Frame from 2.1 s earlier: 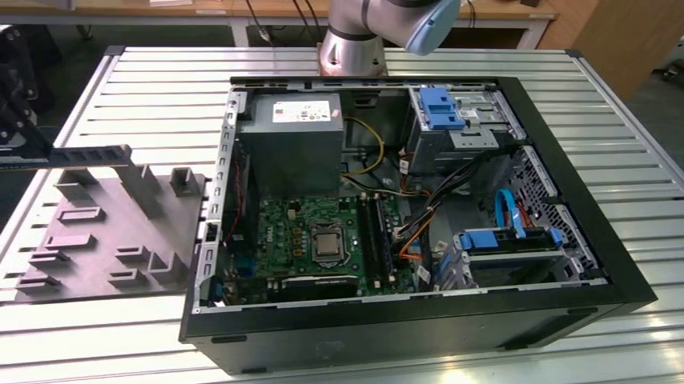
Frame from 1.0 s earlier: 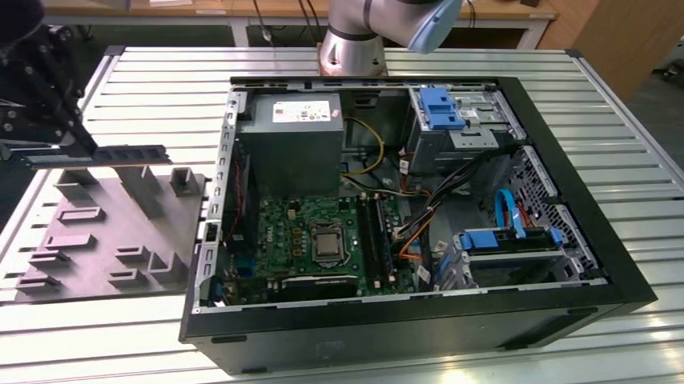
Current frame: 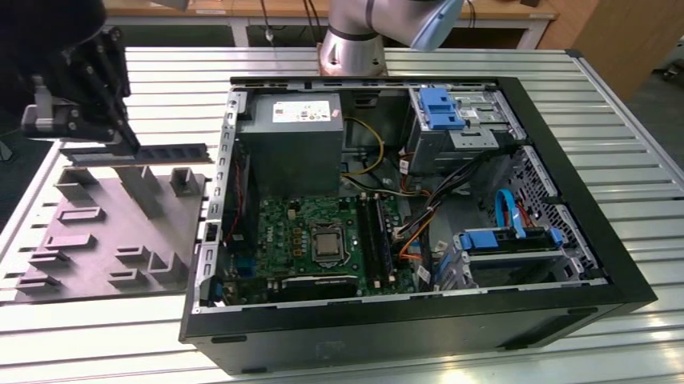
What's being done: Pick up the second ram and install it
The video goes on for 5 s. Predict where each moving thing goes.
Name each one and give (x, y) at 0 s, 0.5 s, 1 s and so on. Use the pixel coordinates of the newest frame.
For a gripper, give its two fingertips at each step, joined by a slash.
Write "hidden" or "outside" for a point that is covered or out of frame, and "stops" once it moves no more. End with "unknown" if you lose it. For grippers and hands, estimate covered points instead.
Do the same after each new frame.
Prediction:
RAM stick: (135, 155) (157, 154) (178, 153) (200, 153) (217, 152) (235, 152) (252, 152) (270, 151) (289, 150) (309, 149) (331, 149)
gripper: (132, 165)/(131, 166) (153, 164)/(153, 165) (174, 163)/(174, 164) (195, 162)/(195, 163) (214, 161)/(214, 162) (233, 160)/(232, 161) (248, 159)/(248, 160) (263, 159)/(263, 160) (283, 158)/(283, 159) (306, 157)/(306, 158) (328, 155)/(328, 157)

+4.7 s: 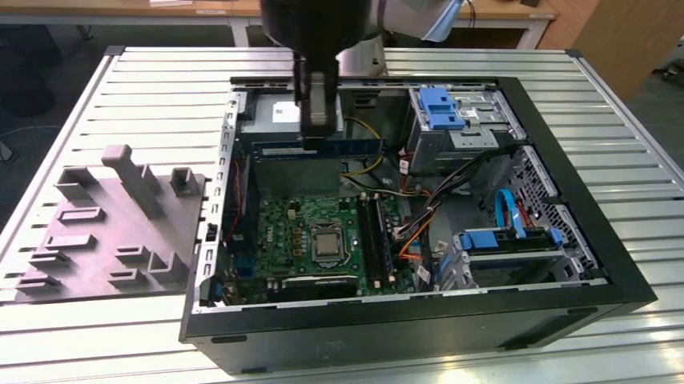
RAM stick: (318, 149) (339, 149) (347, 149) (347, 150) (346, 154) (345, 158) (345, 163) (345, 169) (344, 173) (344, 177) (343, 180)
gripper: (315, 156)/(315, 157) (336, 155)/(337, 156) (342, 155)/(342, 156) (342, 157)/(343, 158) (342, 161)/(342, 162) (343, 165)/(343, 166) (343, 170)/(343, 171) (342, 174)/(342, 175) (342, 179)/(342, 180) (342, 183)/(342, 184) (342, 185)/(342, 186)

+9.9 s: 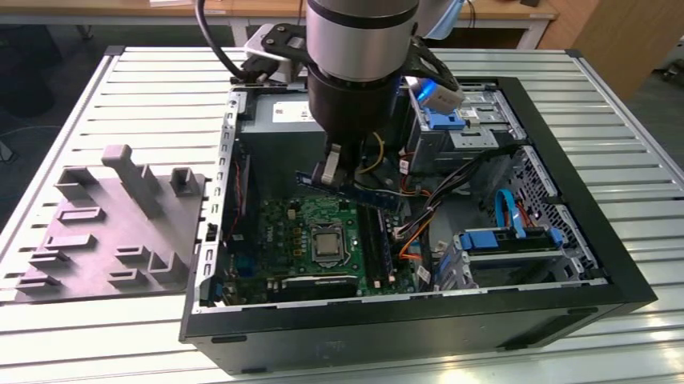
RAM stick: (346, 191) (347, 192) (347, 193) (348, 195) (348, 196) (348, 198) (349, 199) stops

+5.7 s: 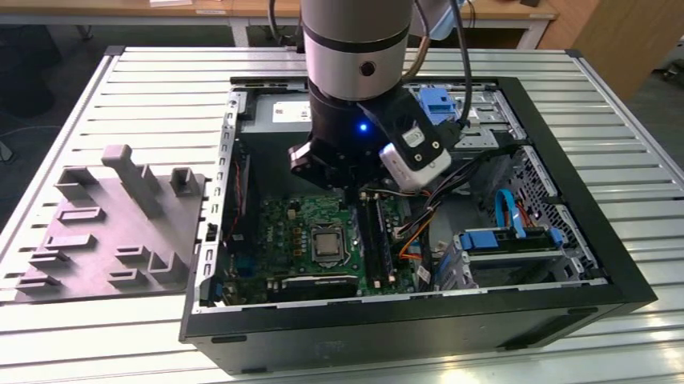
RAM stick: (352, 205) (352, 205) (354, 206) (358, 208) (360, 209) (362, 210) (367, 211) (371, 213) (375, 215) (375, 218) (375, 221)
gripper: (353, 207)/(352, 207) (353, 207)/(352, 207) (354, 208)/(353, 208) (358, 208)/(357, 208) (360, 210)/(359, 210) (362, 212)/(361, 212) (368, 213)/(367, 213) (375, 213)/(374, 213) (376, 215)/(375, 215) (376, 217)/(375, 217) (376, 220)/(375, 220)

